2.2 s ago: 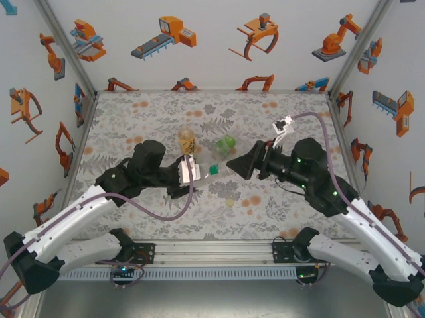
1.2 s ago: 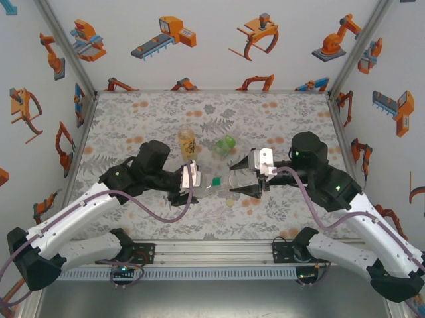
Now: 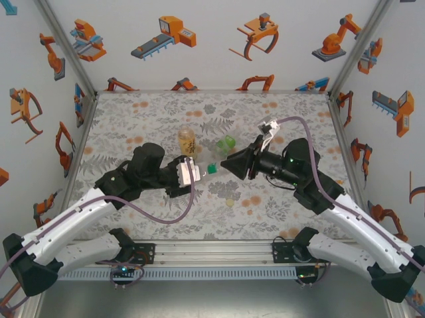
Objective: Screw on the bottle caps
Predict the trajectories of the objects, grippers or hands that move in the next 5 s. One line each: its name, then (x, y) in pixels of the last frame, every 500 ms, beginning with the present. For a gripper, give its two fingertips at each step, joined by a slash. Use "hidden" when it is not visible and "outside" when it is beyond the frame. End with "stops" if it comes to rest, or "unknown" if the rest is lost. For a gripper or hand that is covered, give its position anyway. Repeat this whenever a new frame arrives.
clear bottle with green and white label: (205, 172) (204, 169) (204, 167) (204, 166) (213, 167) (248, 158) (259, 147) (262, 136) (266, 126) stops
white bottle cap: hidden (226, 160) hidden hidden hidden hidden hidden hidden hidden (269, 108) (269, 108)
robot's left gripper: (197, 169)/(200, 184) (196, 165)/(199, 181) (195, 163)/(199, 178) (194, 162)/(198, 177) (193, 155)/(200, 180) stops
robot's right gripper: (226, 150)/(231, 145) (231, 140)/(237, 140) (213, 145)/(225, 148) (211, 149)/(218, 151) (222, 147)/(231, 148) (256, 138)/(267, 138) (268, 110)/(278, 111) (266, 104)/(275, 105) (265, 104)/(275, 105) (264, 102)/(277, 102) (267, 96)/(282, 98)

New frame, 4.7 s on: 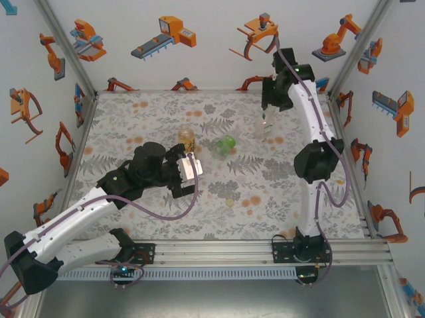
small bottle with lime green label: (225, 145) (225, 145) (225, 145) (225, 145) (225, 145) (225, 145) (225, 140) (226, 128) (223, 121) (220, 120) (218, 126)
robot's left gripper: (194, 156)/(202, 181) (194, 156)/(201, 181) (192, 153)/(200, 179) (192, 152)/(200, 178) (193, 153)/(201, 179) (193, 154)/(201, 180) (193, 154)/(201, 180) (193, 151)/(202, 178) (183, 139)/(198, 168) (182, 134)/(195, 167) (197, 123)/(204, 156)
robot's right gripper: (266, 98)/(279, 99) (261, 102)/(277, 103) (233, 110)/(249, 115) (226, 126)/(242, 133) (225, 129)/(239, 135) (227, 129)/(239, 134) (227, 130)/(238, 135) (226, 114)/(238, 119) (218, 103)/(230, 103) (225, 107)/(229, 93) (229, 123)/(227, 103)

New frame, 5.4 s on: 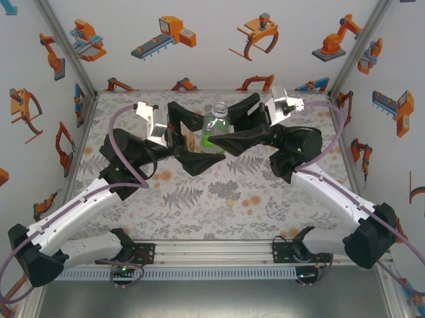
small bottle with lime green label: (216, 131) (215, 132) (213, 133) (204, 131) (184, 126) (173, 125) (178, 134) (180, 137) (182, 139) (184, 141) (186, 142)
robot's left gripper: (211, 115)/(216, 148) (220, 122)/(221, 148) (221, 126)/(221, 144) (219, 128)/(220, 145) (186, 121)/(191, 135) (178, 121)/(184, 133) (183, 131)/(187, 143) (183, 132)/(188, 144) (187, 136)/(191, 148) (188, 137)/(193, 149) (190, 139)/(194, 151)
robot's right gripper: (223, 126)/(220, 106) (222, 127)/(218, 108) (219, 129)/(216, 110) (217, 131)/(215, 111) (220, 124)/(228, 113) (227, 148)/(238, 147) (235, 160)/(246, 159) (235, 167)/(246, 166) stops

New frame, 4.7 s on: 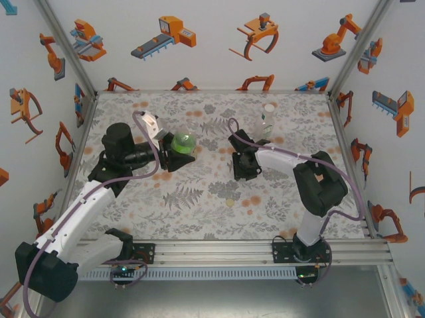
small bottle with lime green label: (185, 141) (186, 142) (187, 147) (190, 155) (195, 166) (198, 176) (199, 181) stops
translucent bottle cap: (242, 179) (242, 179) hidden hidden (228, 165) (225, 169) (222, 175) (220, 177) (219, 178) stops
robot's left gripper: (189, 138)/(193, 150) (190, 140)/(194, 151) (192, 143)/(196, 156) (193, 150)/(197, 163) (199, 162)/(200, 176) (202, 171)/(202, 186) (205, 178)/(203, 192) stops
robot's right gripper: (236, 170)/(245, 169) (236, 169)/(244, 169) (237, 164)/(245, 164) (230, 150)/(236, 146) (224, 157)/(226, 149) (223, 170)/(223, 159) (218, 175)/(217, 164) (217, 177)/(216, 166) (215, 179)/(213, 168) stops

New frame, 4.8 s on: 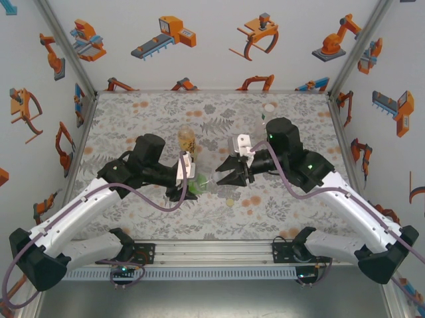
small bottle with lime green label: (198, 183) (197, 181) (196, 179) (196, 177) (196, 174) (199, 176) (199, 179) (199, 180) (198, 178) stops
translucent bottle cap: (217, 177) (215, 175) (212, 173) (212, 170) (212, 166) (214, 170) (215, 174) (215, 174) (214, 172) (212, 169) (212, 167)
robot's left gripper: (204, 179)/(202, 194) (204, 179)/(202, 193) (200, 176)/(200, 191) (195, 169)/(198, 183) (200, 168)/(202, 183) (203, 171)/(203, 186) (204, 175)/(203, 190) (204, 175)/(203, 191) (204, 176)/(203, 191) (200, 171)/(201, 186) (198, 167)/(200, 182)
robot's right gripper: (215, 178)/(213, 167) (213, 177)/(212, 167) (209, 167)/(211, 159) (210, 150)/(214, 152) (211, 147)/(221, 151) (214, 158)/(222, 146) (217, 180)/(215, 162) (213, 179)/(211, 165) (212, 175)/(211, 165) (209, 159)/(212, 154) (211, 150)/(216, 153)

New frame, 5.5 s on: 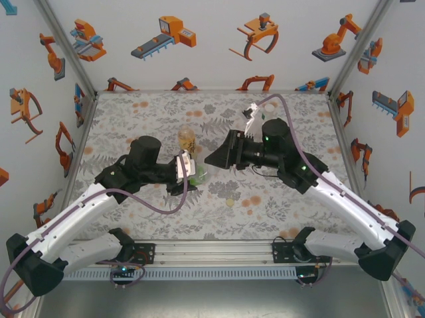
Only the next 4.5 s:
robot's left gripper: (201, 169)/(202, 184) (203, 172)/(203, 188) (203, 174)/(203, 189) (203, 175)/(203, 190) (203, 175)/(203, 190) (203, 174)/(203, 189) (198, 165)/(201, 180) (196, 161)/(199, 176) (201, 167)/(202, 183) (204, 177)/(203, 192)
robot's right gripper: (210, 146)/(219, 147) (213, 169)/(216, 154) (210, 176)/(208, 162) (210, 176)/(209, 162) (210, 178)/(209, 163) (210, 172)/(209, 162) (209, 150)/(214, 147) (212, 142)/(217, 146) (210, 142)/(220, 139) (214, 177)/(214, 158)

